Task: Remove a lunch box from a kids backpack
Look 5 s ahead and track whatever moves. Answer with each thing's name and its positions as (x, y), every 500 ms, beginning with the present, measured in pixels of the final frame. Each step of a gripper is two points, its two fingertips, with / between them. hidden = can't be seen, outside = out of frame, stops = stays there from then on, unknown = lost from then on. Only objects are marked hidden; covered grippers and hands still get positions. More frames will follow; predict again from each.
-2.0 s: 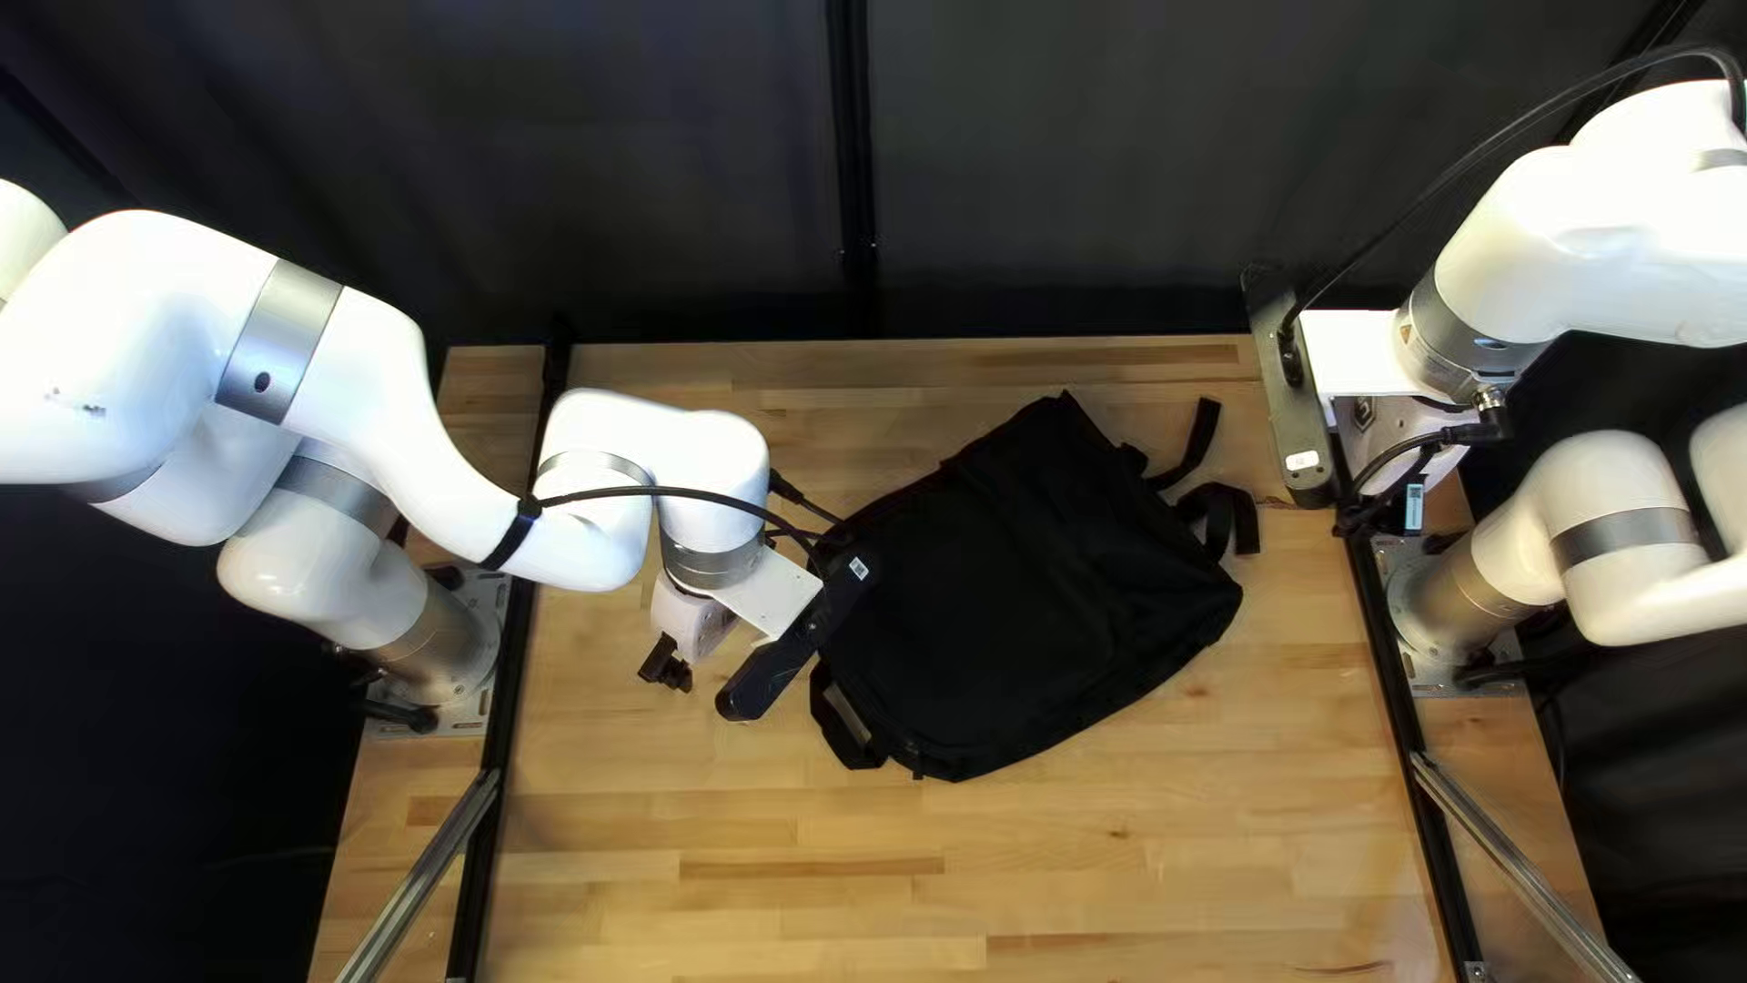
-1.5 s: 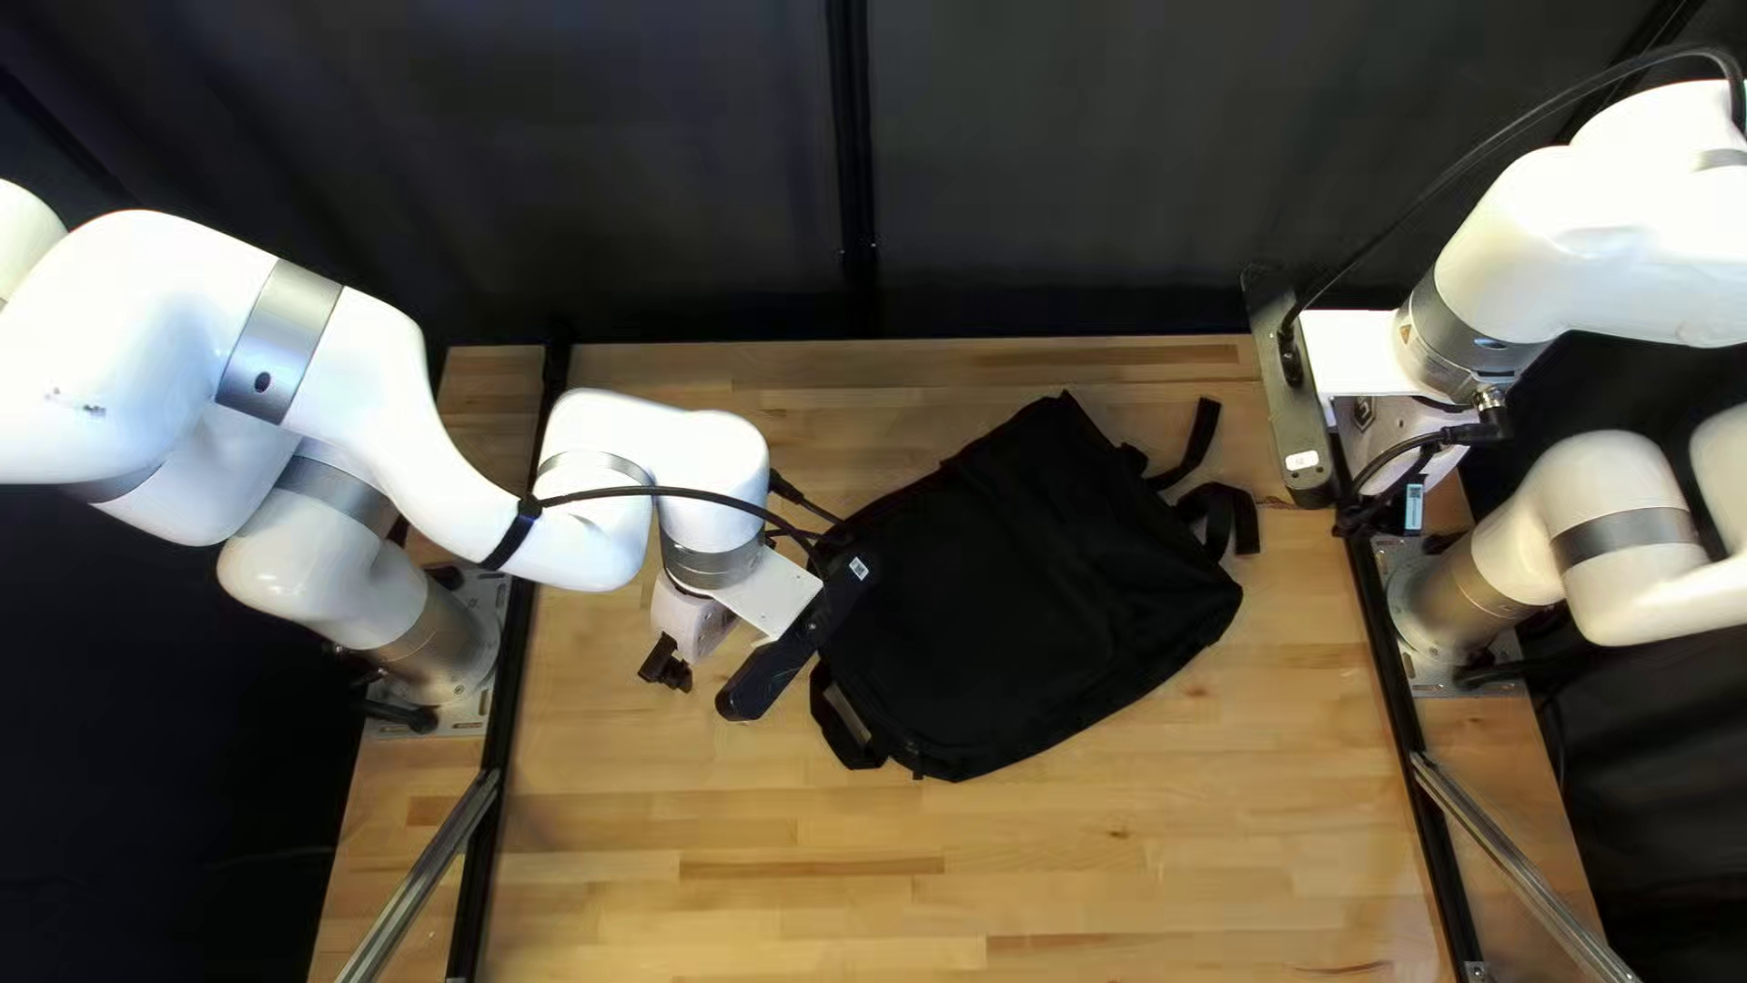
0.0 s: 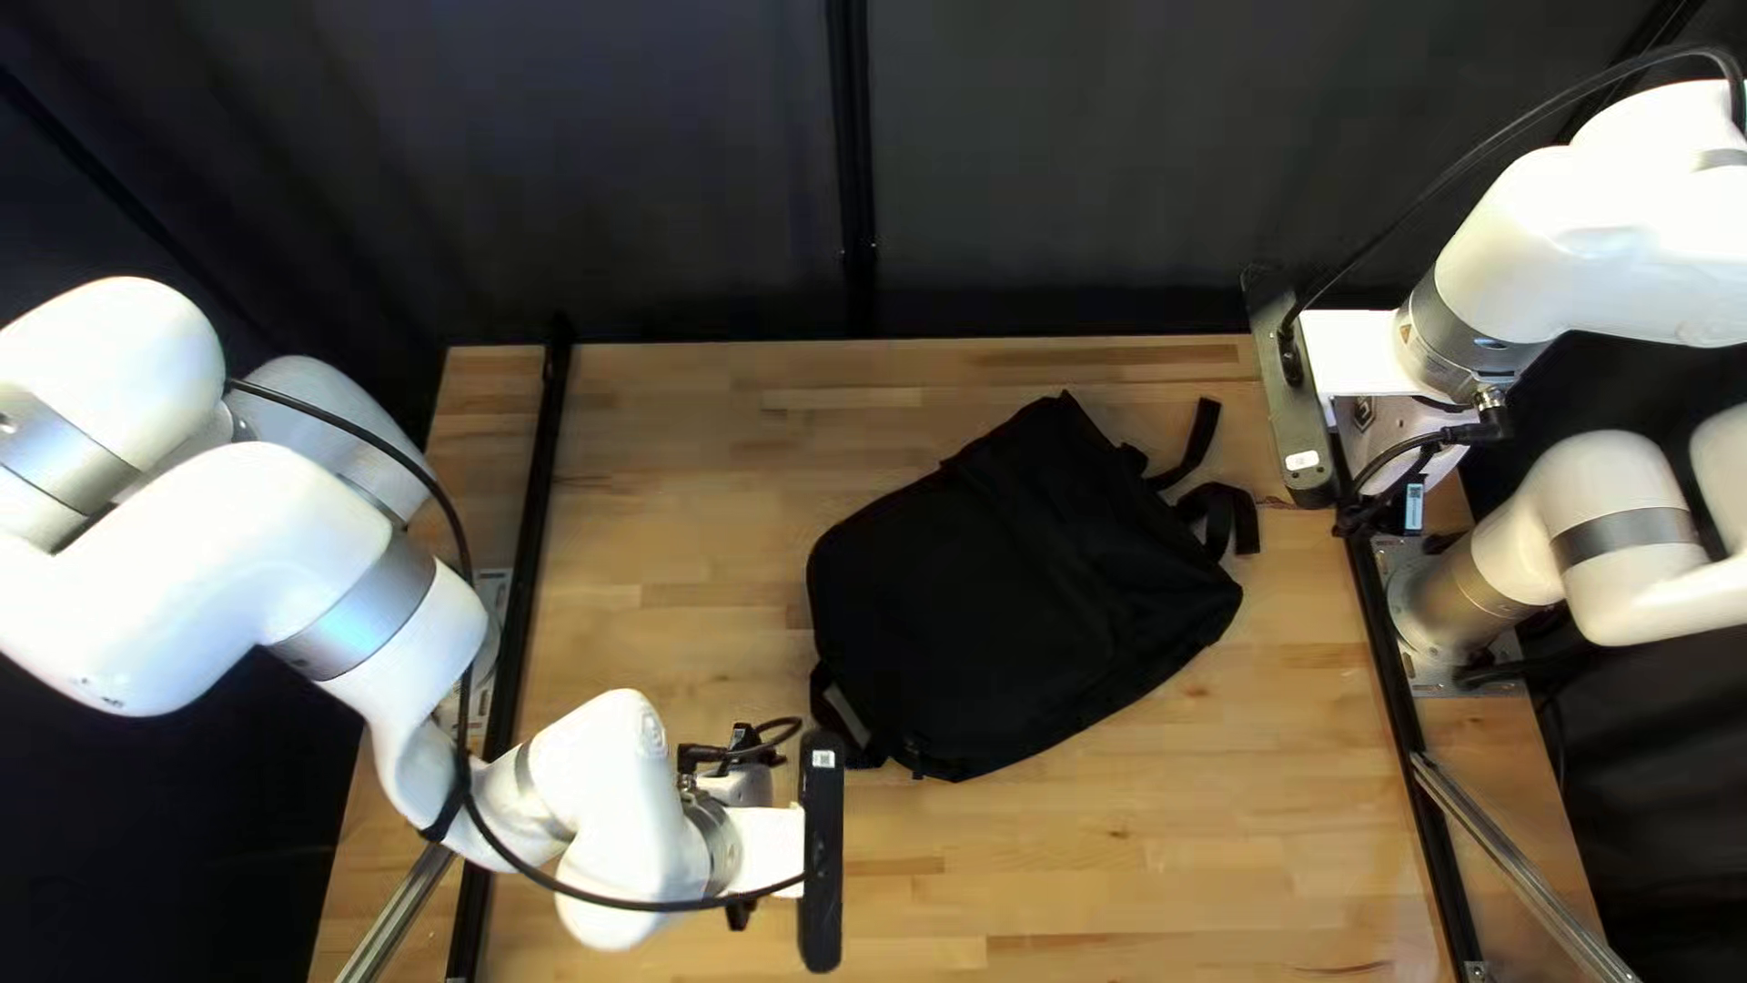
robot's left gripper: (767, 761)/(764, 859) (805, 754)/(846, 842) (814, 757)/(856, 845) (839, 788)/(897, 864) (847, 751)/(913, 816) (873, 726)/(944, 782) (896, 744)/(896, 744) (887, 755)/(887, 755) (885, 743)/(885, 743) (888, 711)/(888, 711) (907, 718)/(907, 718)

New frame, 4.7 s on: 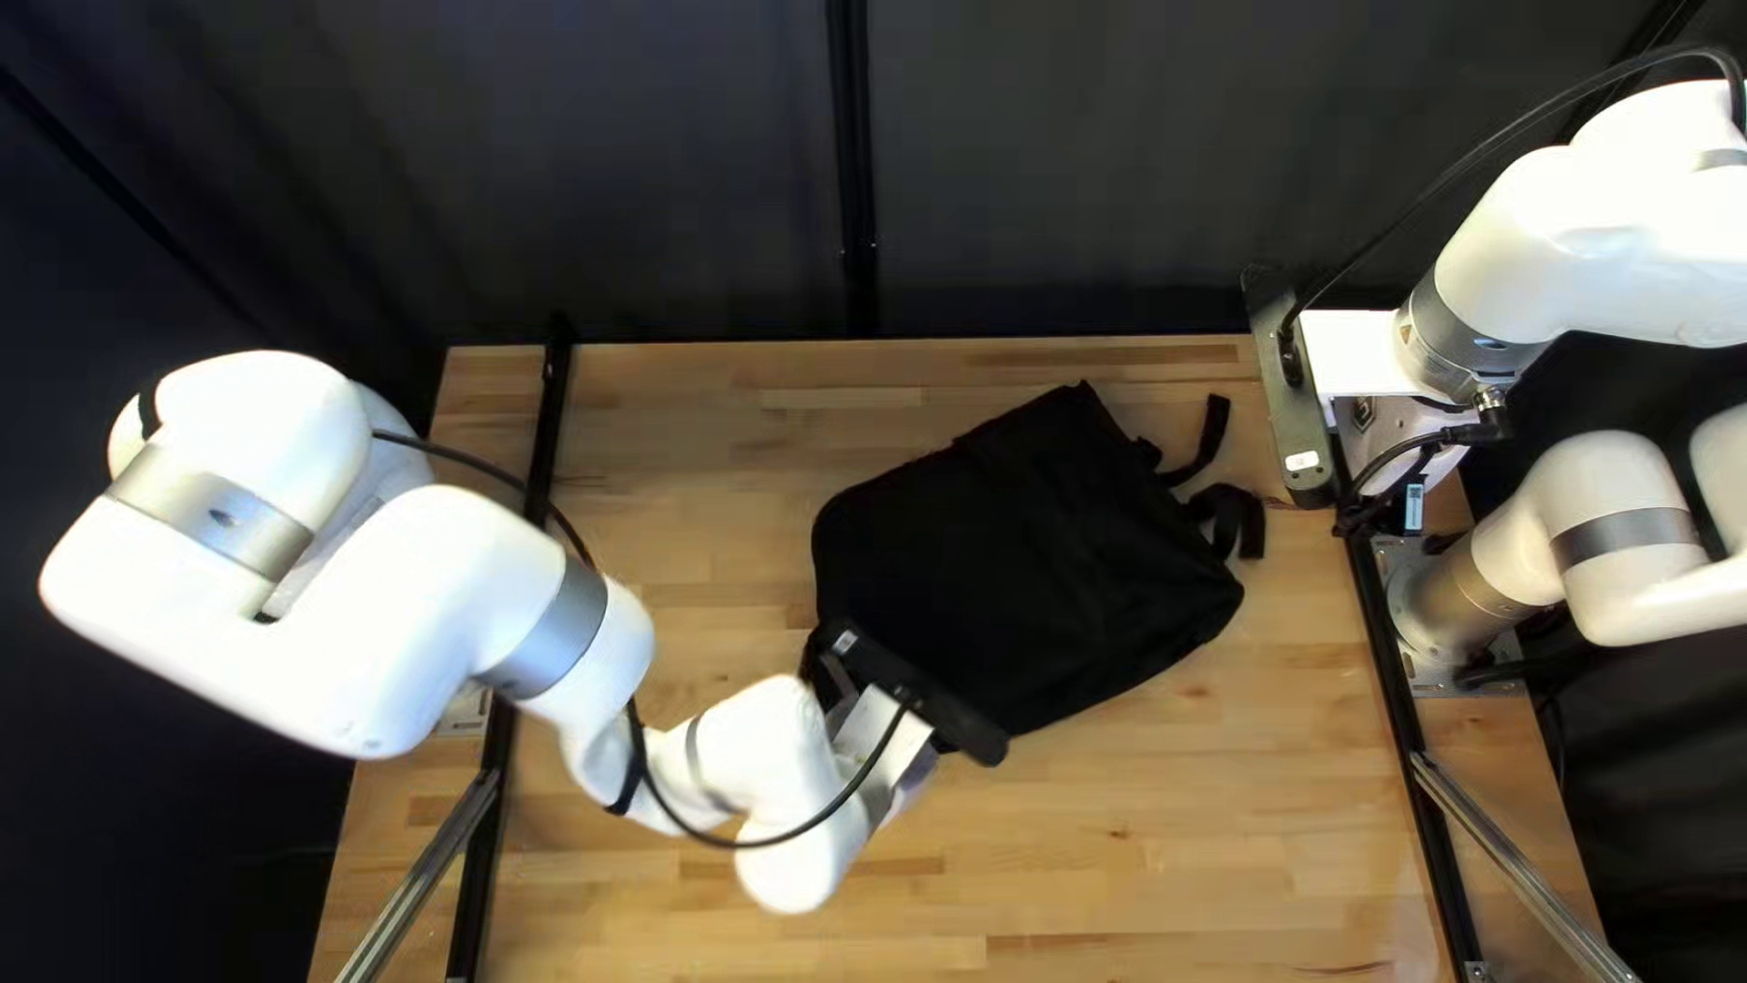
robot's left gripper: (901, 708)/(901, 708) (907, 719)/(907, 719) (900, 724)/(900, 724) (883, 729)/(883, 729) (843, 722)/(910, 787) (845, 716)/(911, 777) (897, 707)/(897, 707) stops
robot's right gripper: (1354, 523)/(1327, 425) (1354, 523)/(1327, 425) (1298, 633)/(1265, 531) (1227, 730)/(1188, 634) (1178, 741)/(1149, 646) (1179, 738)/(1150, 641) (1188, 742)/(1158, 645) (1192, 743)/(1162, 648) (1191, 744)/(1159, 649) (1159, 736)/(1125, 643) (1161, 738)/(1127, 644)

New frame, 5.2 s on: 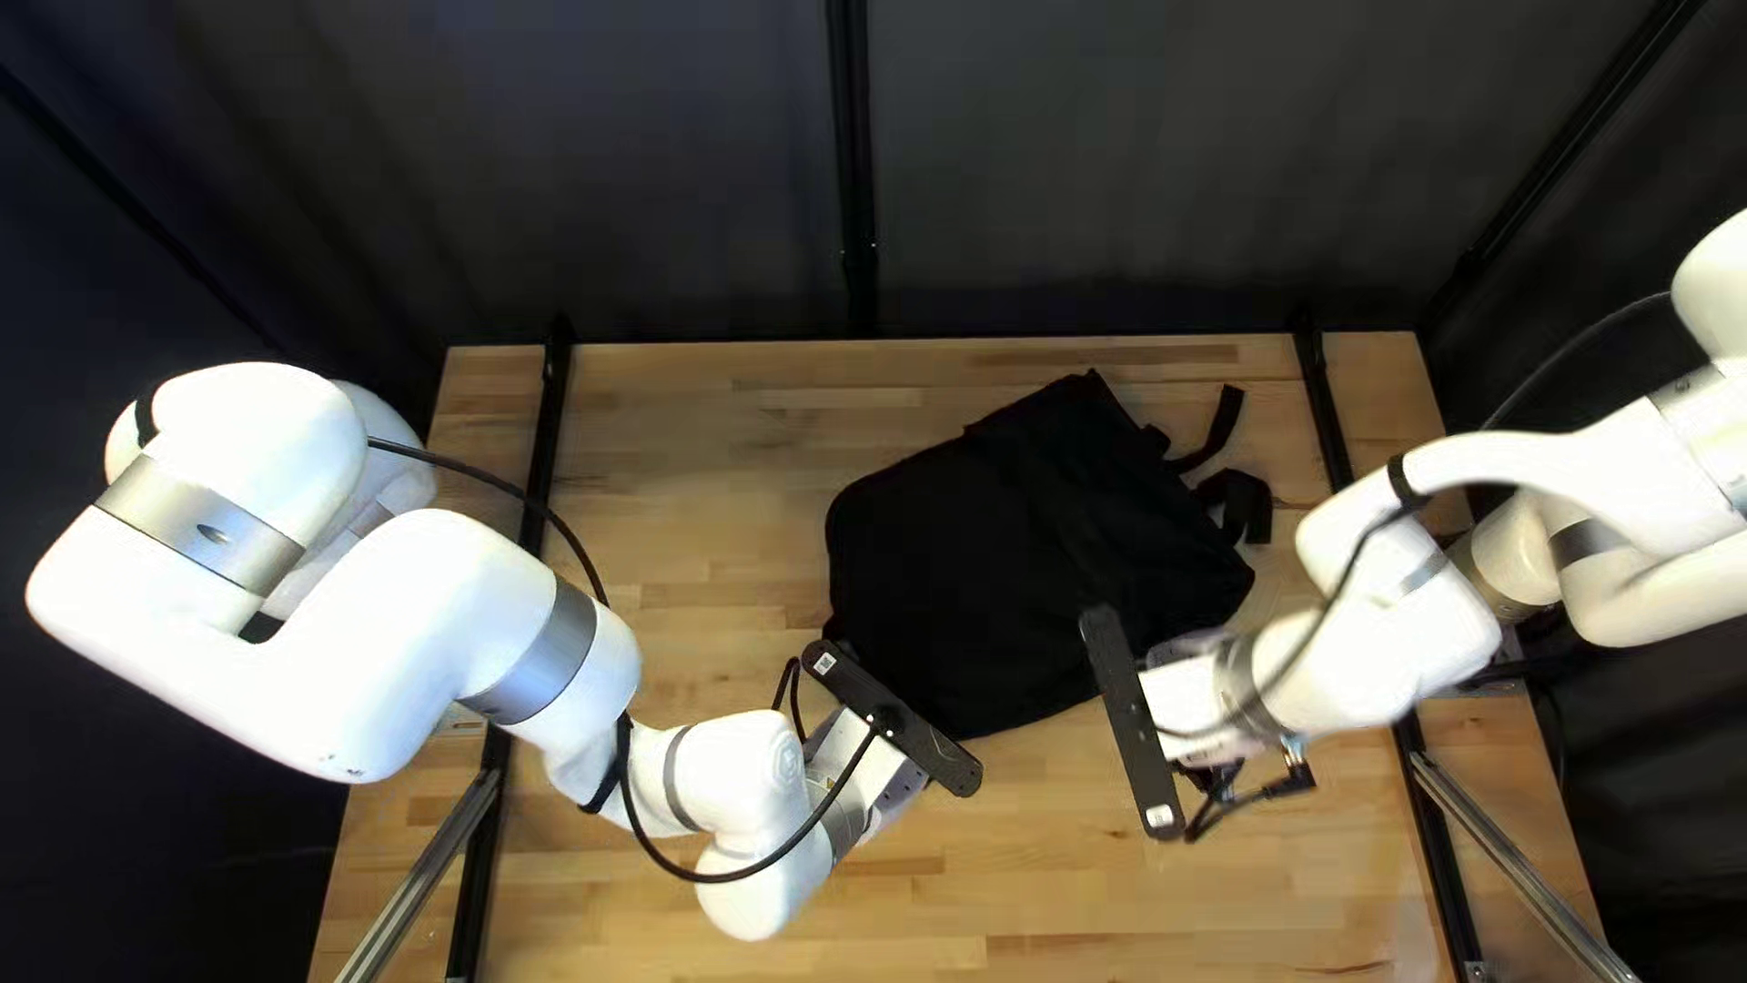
black backpack: (1035, 562) (1035, 562) (1035, 562) (1035, 562) (1036, 568) (1039, 575) (1042, 580) (1045, 588) (1045, 601) (1048, 617) (1052, 624)
robot's left gripper: (905, 713)/(905, 713) (899, 714)/(899, 714) (893, 714)/(893, 714) (891, 705)/(891, 705) (880, 692)/(880, 692) (864, 649)/(864, 649) (851, 624)/(851, 624) (830, 597)/(830, 597) (822, 582)/(822, 582) stops
robot's right gripper: (1164, 747)/(1131, 653) (1120, 757)/(1086, 668) (1065, 718)/(1039, 634) (1033, 674)/(1033, 674) (1034, 677)/(1034, 677) (1033, 684)/(1033, 684) (1025, 690)/(1025, 690) (1018, 697)/(1018, 697) (1007, 711)/(1007, 711) (1003, 730)/(1003, 730) (1036, 787)/(993, 705)

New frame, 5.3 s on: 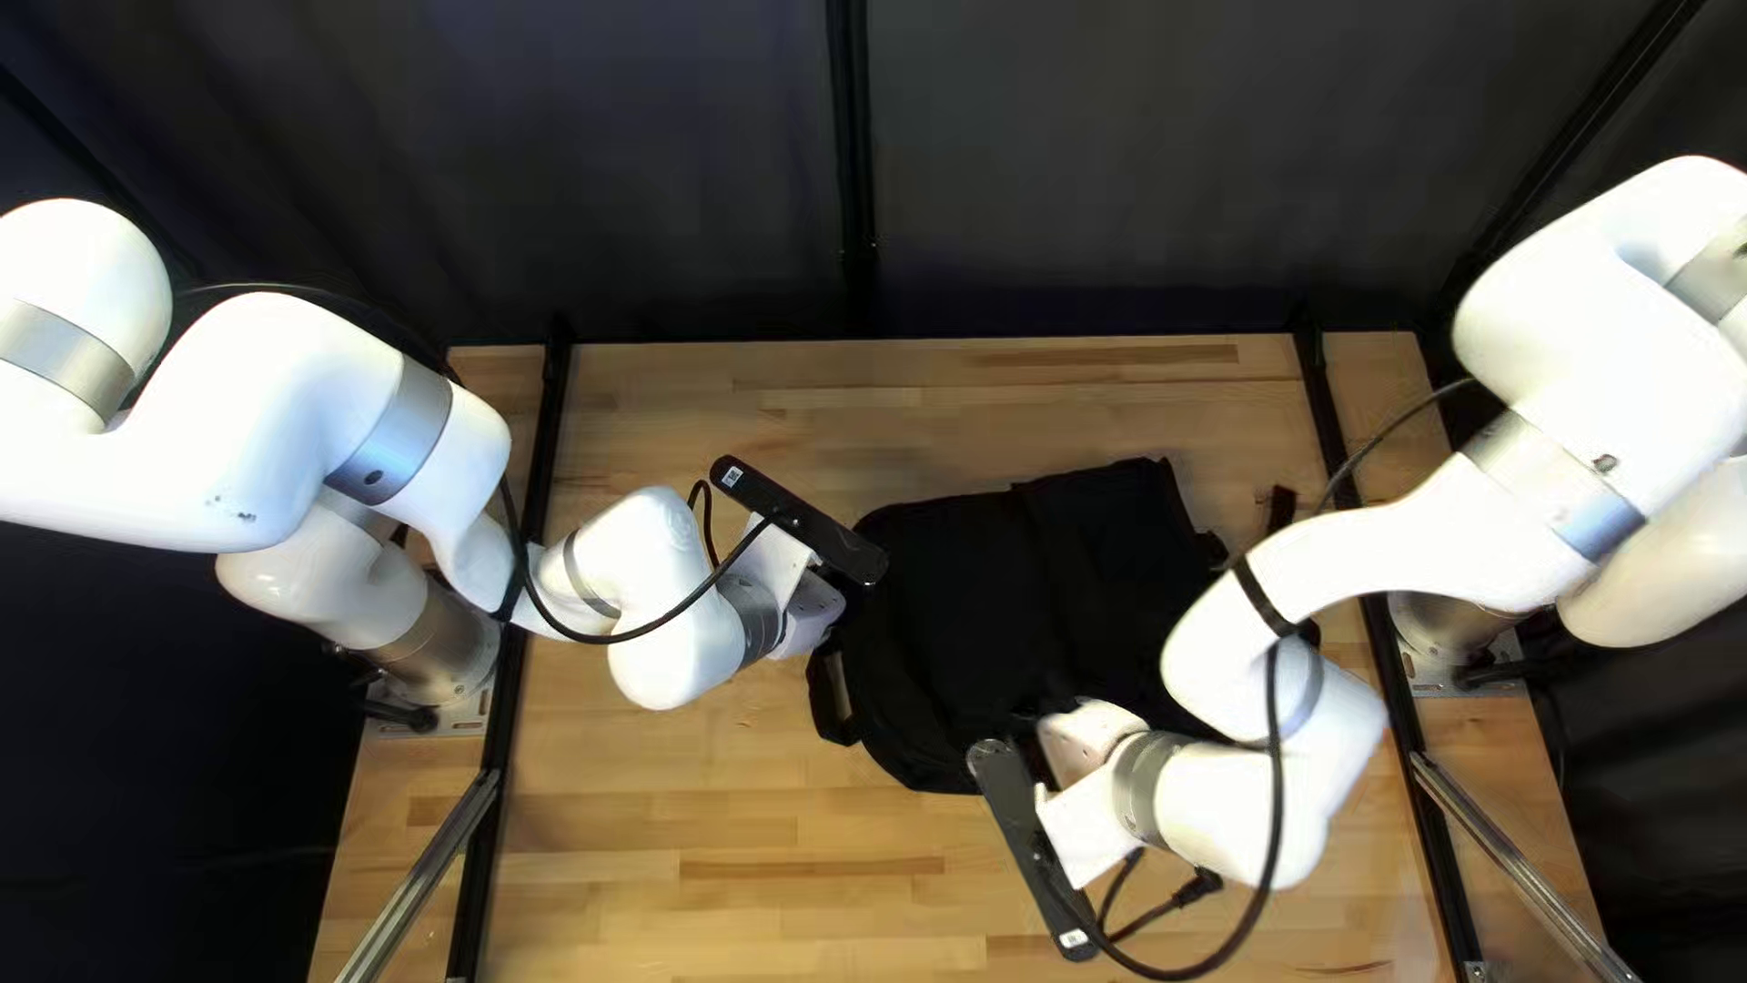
robot's right gripper: (1064, 793)/(1020, 706) (1184, 768)/(1146, 681) (1234, 752)/(1206, 663) (1239, 716)/(1215, 629) (1242, 621)/(1222, 534) (1217, 616)/(1201, 525) (1095, 761)/(1085, 664) (1028, 779)/(1038, 683) (978, 792)/(976, 703) (936, 752)/(927, 695) (933, 703)/(933, 703)

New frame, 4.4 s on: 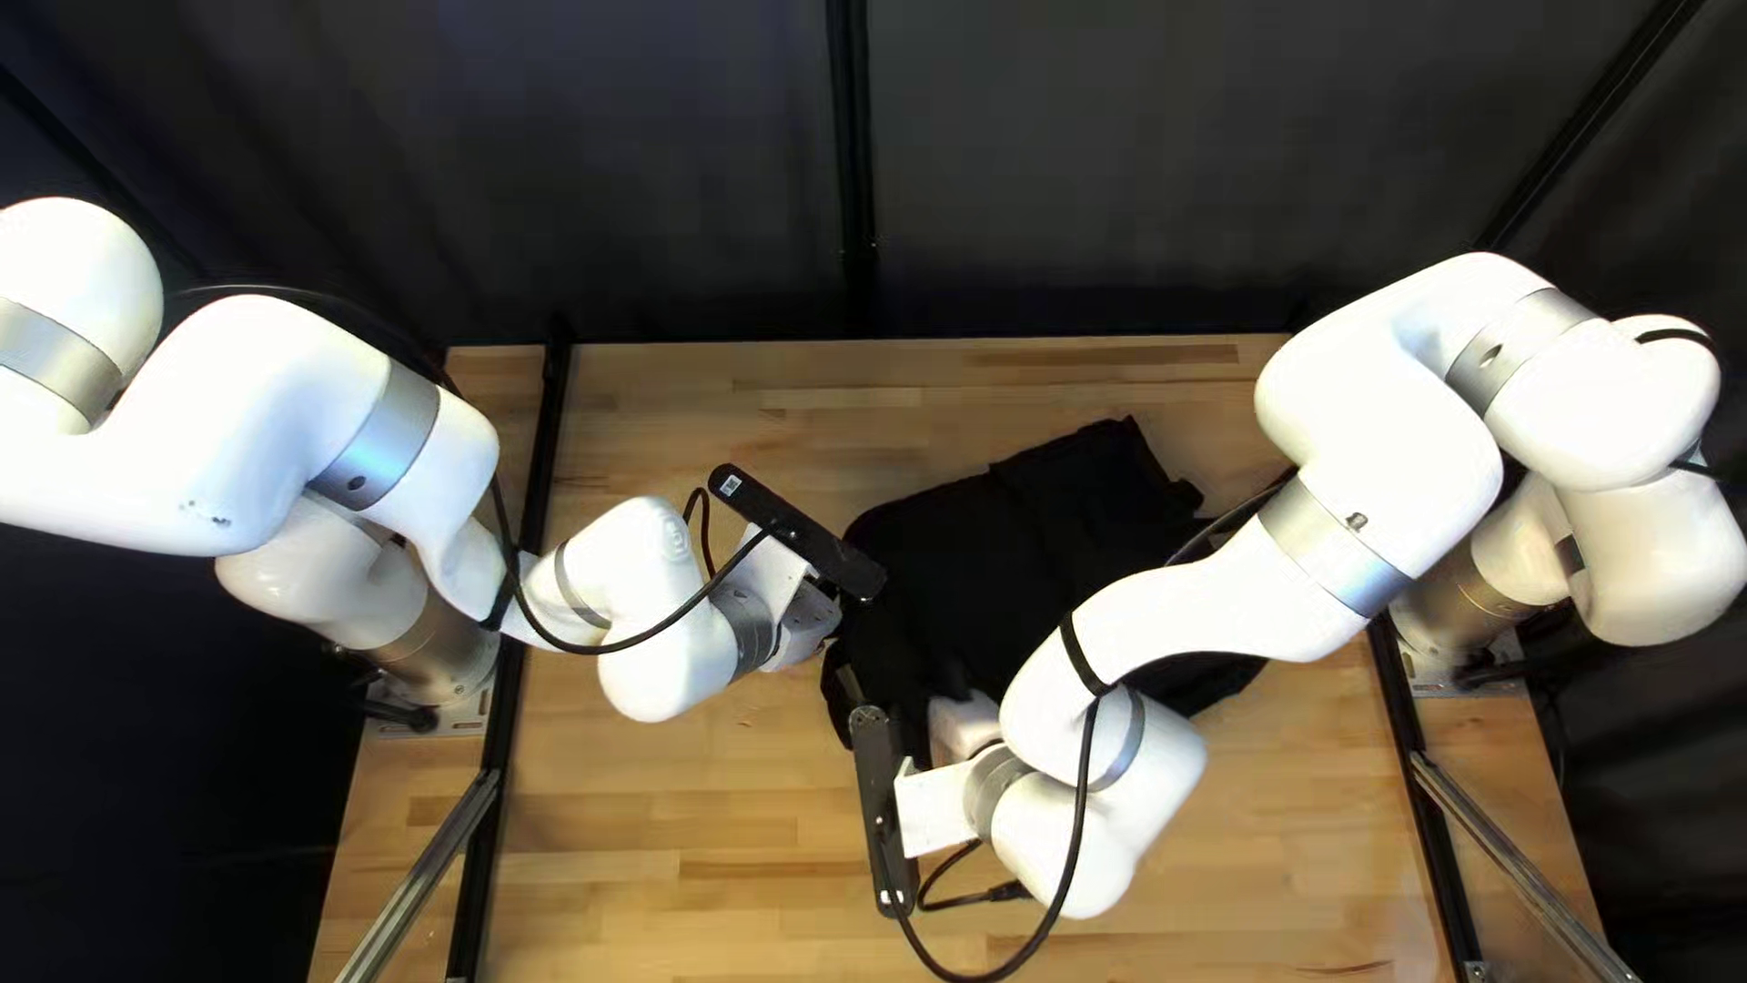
black backpack: (1048, 606) (1050, 614) (1052, 621) (1057, 630) (1062, 641) (1064, 648) (1066, 652) (1072, 654) (1080, 651) (1088, 637) (1089, 622)
robot's left gripper: (820, 582)/(820, 582) (816, 581)/(816, 581) (822, 574)/(822, 574) (832, 577)/(832, 577) (833, 571)/(833, 571) (849, 562)/(849, 562) (867, 556)/(867, 556) (863, 529)/(913, 569) (793, 521)/(862, 573) (692, 605)/(763, 654) (686, 641)/(754, 693)
robot's right gripper: (939, 760)/(930, 696) (932, 699)/(932, 699) (954, 744)/(954, 744) (964, 763)/(964, 763) (959, 771)/(959, 771) (963, 789)/(963, 789) (961, 792)/(961, 792) (965, 790)/(965, 790) (980, 754)/(980, 754) (1009, 691)/(1009, 691) (1020, 608)/(1020, 608)

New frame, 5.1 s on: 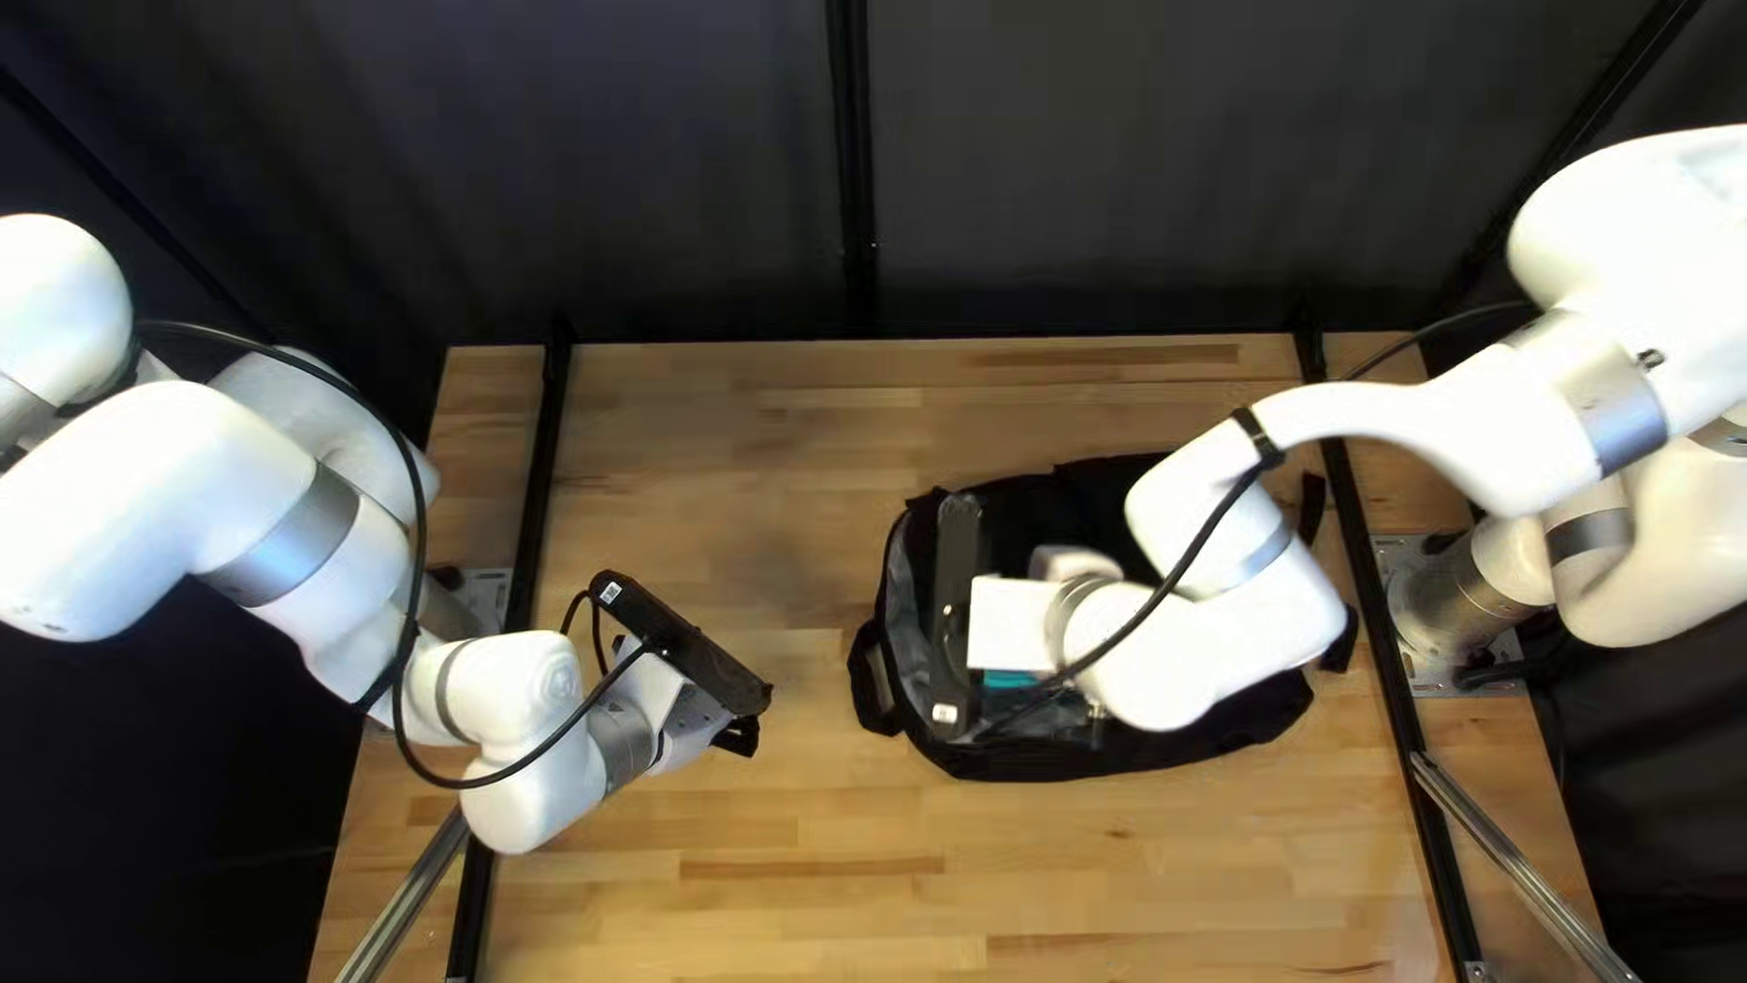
robot's right gripper: (1029, 599)/(1029, 599) (1083, 583)/(1083, 583) (1089, 582)/(1089, 582) (1127, 557)/(1127, 557) (1153, 578)/(1153, 578) (1144, 576)/(1144, 576) (1144, 575)/(1144, 575) (1180, 559)/(1180, 559) (1156, 577)/(1156, 577) (1170, 570)/(1170, 570) (1171, 567)/(1171, 567)

